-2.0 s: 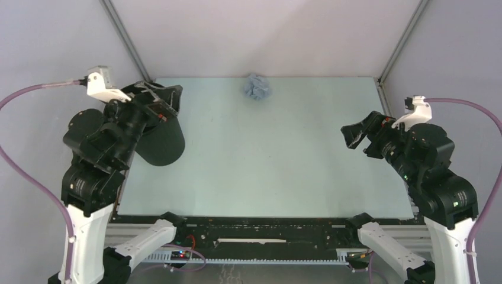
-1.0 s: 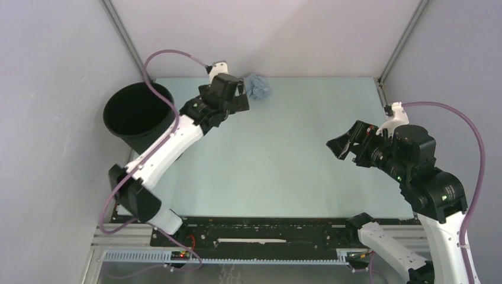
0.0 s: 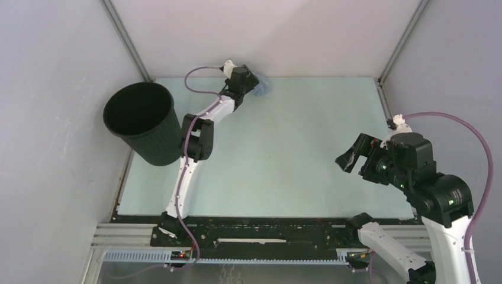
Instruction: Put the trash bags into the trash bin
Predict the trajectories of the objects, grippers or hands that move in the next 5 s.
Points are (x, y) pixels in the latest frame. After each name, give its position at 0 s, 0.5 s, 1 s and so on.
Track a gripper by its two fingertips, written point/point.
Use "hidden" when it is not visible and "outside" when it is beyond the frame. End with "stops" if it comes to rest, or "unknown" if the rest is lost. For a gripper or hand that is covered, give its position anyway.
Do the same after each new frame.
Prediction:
light blue plastic bag: (258, 85) (263, 90) (261, 120) (264, 138) (266, 143) (268, 146) (277, 137) (265, 138) (274, 140) (270, 140) (280, 134)
robot's left gripper: (246, 85)/(256, 77) (253, 92)/(253, 92) (252, 112)/(252, 112) (257, 130)/(257, 130) (259, 131)/(259, 131) (266, 132)/(266, 132) (265, 126)/(265, 126) (264, 125)/(264, 125) (273, 125)/(273, 125) (280, 129)/(280, 129) (268, 113)/(268, 113)
robot's right gripper: (338, 159)/(361, 167) (336, 161)/(359, 170) (315, 166)/(336, 172) (283, 157)/(301, 161) (282, 148)/(299, 151) (273, 144)/(285, 147) (299, 144)/(299, 144) (295, 150)/(304, 152) (286, 144)/(301, 149) (283, 150)/(295, 155) (300, 149)/(300, 149)

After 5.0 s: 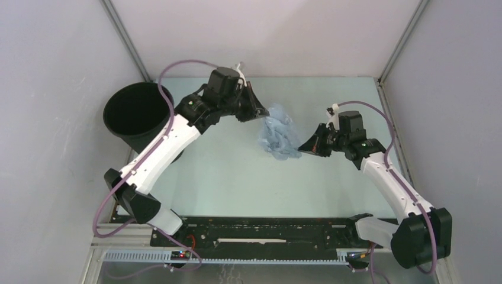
light blue plastic bag: (280, 134) (283, 156) (286, 165) (287, 167) (288, 167) (286, 161) (278, 118) (270, 164) (276, 161) (274, 155) (272, 152)
robot's left gripper: (268, 113)/(268, 113) (252, 119)/(252, 119) (264, 115)/(264, 115) (264, 115)/(267, 112) (249, 169)/(267, 169) (265, 176)/(270, 176) (253, 66)/(254, 66) (240, 177)/(240, 177) (252, 156)/(252, 156) (251, 148)/(251, 148) (251, 148)/(251, 148)
robot's right gripper: (300, 149)/(300, 149) (308, 157)/(308, 157) (315, 153)/(325, 156) (308, 153)/(320, 158) (309, 165)/(325, 169) (307, 163)/(308, 163) (311, 92)/(312, 92) (299, 172)/(314, 174) (309, 160)/(322, 165) (309, 177)/(317, 180) (289, 175)/(296, 176)

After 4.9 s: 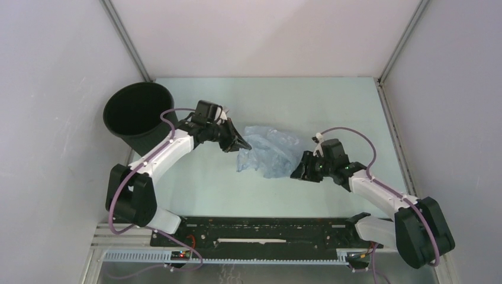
light blue plastic bag: (273, 152) (269, 147) (264, 148) (259, 150) (262, 159) (265, 161) (270, 163) (285, 164) (300, 165) stops
robot's left gripper: (251, 148)/(251, 148) (251, 149)/(251, 149) (252, 159)/(252, 159) (251, 156)/(251, 156) (263, 144)/(263, 144) (271, 144)/(271, 144) (271, 150)/(271, 150) (262, 153)/(271, 148) (246, 167)/(263, 162) (259, 166)/(273, 168) (261, 171)/(274, 177)
robot's right gripper: (291, 176)/(298, 177) (286, 161)/(291, 162) (277, 151)/(283, 152) (290, 134)/(290, 134) (294, 161)/(305, 159) (280, 162)/(291, 159) (280, 152)/(292, 150) (287, 141)/(287, 141) (313, 150)/(313, 150) stops

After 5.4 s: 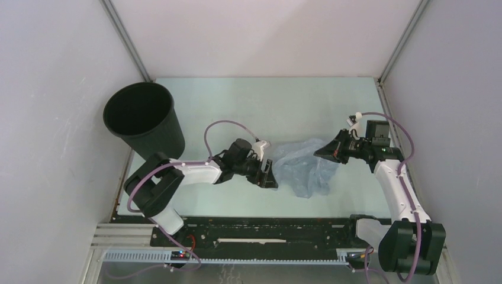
light blue plastic bag: (304, 167) (291, 162) (284, 158) (282, 156) (279, 154) (276, 152) (273, 149) (276, 143) (278, 138) (282, 153) (280, 162)
robot's left gripper: (267, 180)/(277, 185) (261, 174)/(261, 174) (249, 174)/(249, 174) (252, 163)/(252, 163) (252, 160)/(252, 160) (252, 160)/(252, 160) (252, 160)/(252, 160) (249, 128)/(249, 128) (241, 126)/(241, 126) (257, 89)/(257, 89) (246, 158)/(246, 158)
robot's right gripper: (315, 153)/(315, 153) (306, 153)/(314, 157) (312, 165)/(327, 169) (316, 167)/(332, 172) (304, 172)/(315, 174) (293, 172)/(306, 172) (292, 168)/(297, 167) (300, 135)/(300, 135) (304, 136)/(304, 136) (321, 91)/(321, 91) (312, 181)/(312, 181)

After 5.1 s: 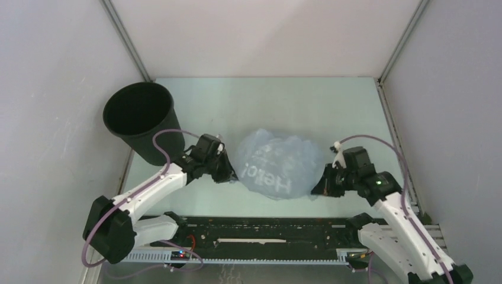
light blue plastic bag: (280, 165) (282, 129) (279, 141) (279, 144) (279, 146) (278, 147) (279, 143) (288, 124) (296, 104) (276, 93) (282, 137)
robot's left gripper: (239, 177)/(239, 177) (254, 112)/(254, 112) (243, 142)/(243, 142) (244, 140)/(244, 140) (248, 134)/(248, 134) (249, 136)/(249, 136) (249, 138)/(249, 138) (243, 143)/(243, 143) (256, 89)/(256, 89) (234, 114)/(234, 114) (243, 129)/(243, 129)
robot's right gripper: (312, 192)/(312, 192) (309, 143)/(309, 143) (305, 167)/(305, 167) (303, 166)/(319, 170) (301, 173)/(317, 177) (286, 187)/(303, 189) (282, 187)/(297, 187) (299, 175)/(299, 175) (319, 97)/(319, 97) (312, 132)/(312, 132) (311, 146)/(311, 146)

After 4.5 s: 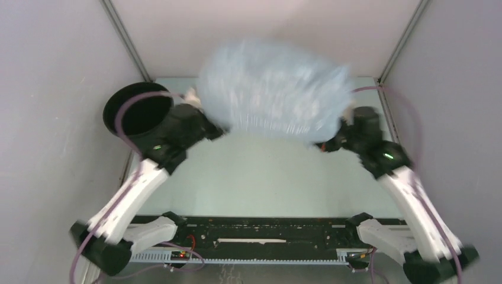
light blue plastic bag: (275, 92) (282, 140) (280, 137) (275, 139) (274, 143) (275, 143) (277, 141) (277, 138) (277, 137) (277, 133) (278, 130)
robot's left gripper: (235, 123)/(235, 123) (245, 122)/(245, 122) (237, 90)/(237, 90) (237, 147)/(237, 147) (243, 142)/(243, 142) (247, 139)/(247, 139) (248, 140)/(248, 140) (248, 140)/(248, 140) (247, 135)/(247, 135) (245, 140)/(245, 140) (238, 145)/(238, 145)
robot's right gripper: (309, 140)/(309, 140) (312, 140)/(312, 140) (323, 129)/(323, 129) (311, 160)/(312, 160) (315, 154)/(333, 159) (301, 182)/(321, 184) (305, 173)/(326, 174) (314, 167)/(327, 168) (311, 167)/(329, 169) (316, 162)/(316, 162) (315, 150)/(315, 150)

